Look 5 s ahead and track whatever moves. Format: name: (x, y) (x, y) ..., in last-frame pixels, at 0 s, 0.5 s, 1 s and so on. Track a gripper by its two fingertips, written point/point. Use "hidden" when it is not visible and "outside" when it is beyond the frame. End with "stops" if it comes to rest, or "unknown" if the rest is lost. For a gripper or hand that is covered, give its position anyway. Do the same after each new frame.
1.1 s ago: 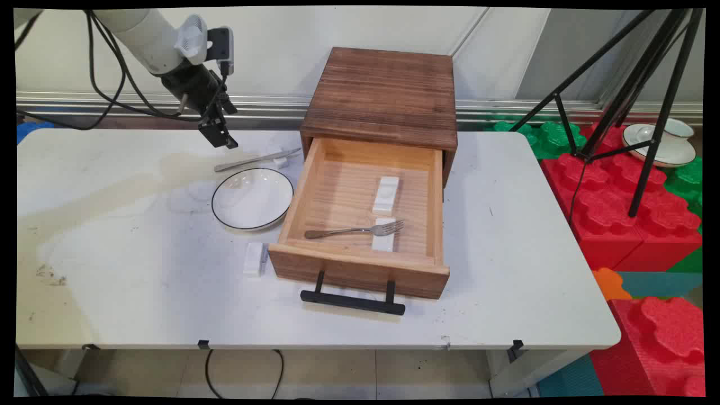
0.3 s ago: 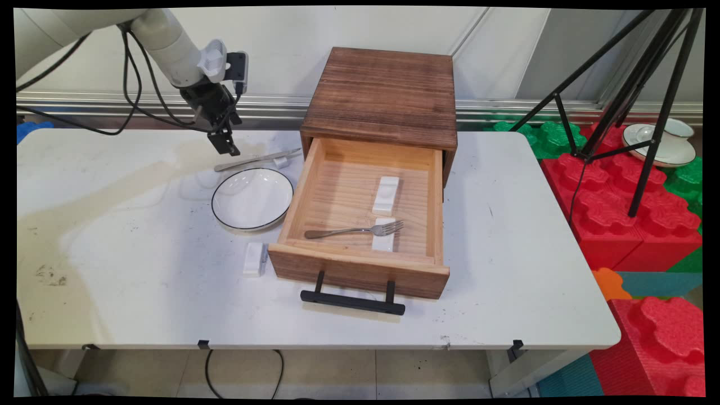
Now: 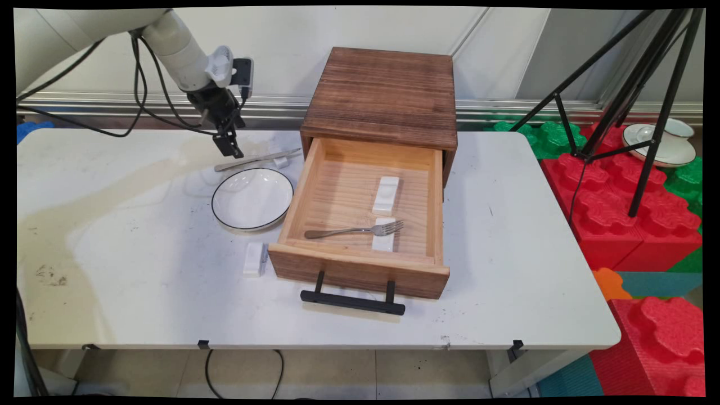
silver table knife: (258, 160) (258, 160) (258, 160) (258, 159) (258, 157) (252, 154) (243, 151) (233, 149) (231, 147) (236, 144) (251, 143)
black robot gripper: (240, 156)/(242, 126) (245, 162)/(247, 133) (249, 168)/(252, 140) (254, 167)/(255, 153) (254, 162)/(254, 156) (250, 159)/(250, 152) (240, 155)/(240, 148) (231, 154)/(231, 147) (227, 153)/(228, 145) (233, 151)/(234, 144) (247, 151)/(248, 143)

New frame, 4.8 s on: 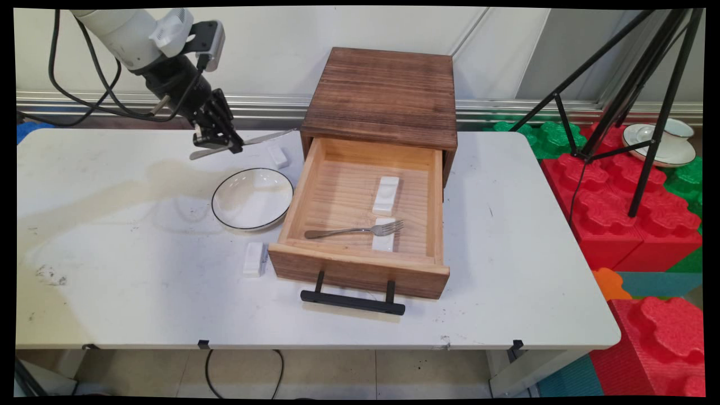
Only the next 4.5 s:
silver table knife: (243, 143) (264, 143) (292, 141) (327, 145) (355, 155) (370, 167) (374, 177) (373, 184) (372, 190) (370, 196)
black robot gripper: (238, 151)/(240, 143) (260, 151)/(261, 143) (288, 150)/(289, 142) (321, 154)/(322, 146) (349, 164)/(350, 156) (364, 175)/(365, 168) (368, 184)/(369, 177) (367, 191)/(367, 177) (365, 197)/(365, 174) (362, 204)/(363, 171)

